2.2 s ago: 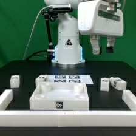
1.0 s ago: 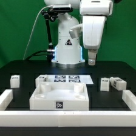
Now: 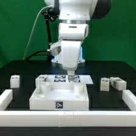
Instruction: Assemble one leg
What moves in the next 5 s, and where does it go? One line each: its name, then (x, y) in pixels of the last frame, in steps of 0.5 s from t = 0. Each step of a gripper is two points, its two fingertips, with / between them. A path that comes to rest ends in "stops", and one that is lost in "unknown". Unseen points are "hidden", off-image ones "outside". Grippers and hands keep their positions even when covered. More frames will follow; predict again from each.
white square tabletop: (60, 97) (60, 97) (60, 97) (59, 98) (58, 99) (58, 99) (63, 99) (69, 100) (79, 102) (90, 103) (101, 104)
gripper: (71, 80)/(73, 73) (70, 80)/(72, 74) (62, 89)/(65, 81) (62, 91)/(64, 83) (63, 88)/(63, 86) (63, 87)/(63, 87) (65, 87)/(65, 86) (71, 89)/(71, 88) (79, 90)/(78, 89) (94, 92)/(94, 91) (98, 92)/(97, 92)

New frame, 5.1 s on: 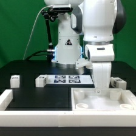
gripper: (98, 93)/(97, 91) (98, 96)/(96, 88) (100, 94)/(97, 86) (105, 79)/(105, 74) (100, 80)/(107, 75) (104, 80)/(119, 76) (111, 78)/(125, 75) (112, 75)/(127, 71) (111, 79)/(126, 75) (114, 82)/(128, 77) (111, 86)/(125, 81)

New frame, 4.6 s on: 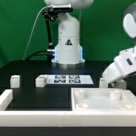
white table leg: (118, 83) (118, 83) (119, 83) (120, 74) (121, 65) (121, 65) (121, 62) (120, 63) (117, 66) (125, 72) (130, 76)
gripper: (114, 82)/(128, 77) (111, 86)/(125, 81) (114, 85)/(121, 83) (115, 84)/(121, 82) (117, 65)/(123, 63) (118, 68)/(125, 66) (116, 64)/(123, 62) (115, 64)/(123, 63) (113, 66)/(120, 66) (120, 72)/(129, 71) (127, 77)/outside

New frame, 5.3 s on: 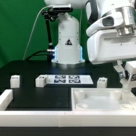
white table leg: (130, 76) (130, 80) (128, 87) (129, 91) (127, 94) stops
gripper: (126, 78)/(135, 77) (126, 81)/(135, 80) (123, 89)/(133, 88) (124, 93)/(133, 91) (122, 96)/(131, 95) (117, 98)/outside (116, 91)/outside (117, 87)/outside (121, 91)/outside (121, 92)/outside (123, 92)/outside

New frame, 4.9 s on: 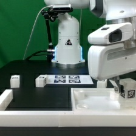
gripper: (120, 93)/outside (125, 91)/(135, 88) (122, 91)/(135, 90) (120, 90)/(131, 91) (119, 89)/(130, 91) (114, 89)/outside (115, 90)/outside (118, 90)/outside (124, 90)/(133, 88) (123, 89)/(135, 89) (122, 89)/(133, 91)

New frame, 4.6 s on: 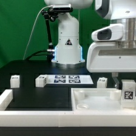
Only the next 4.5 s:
gripper: (122, 89)/(134, 90) (123, 89)/(133, 91) (124, 88)/(130, 91) (121, 87)/(135, 93) (117, 88)/outside (118, 89)/outside (119, 91)/outside (124, 90)/(135, 90) (121, 90)/(133, 91) (122, 89)/(130, 91)

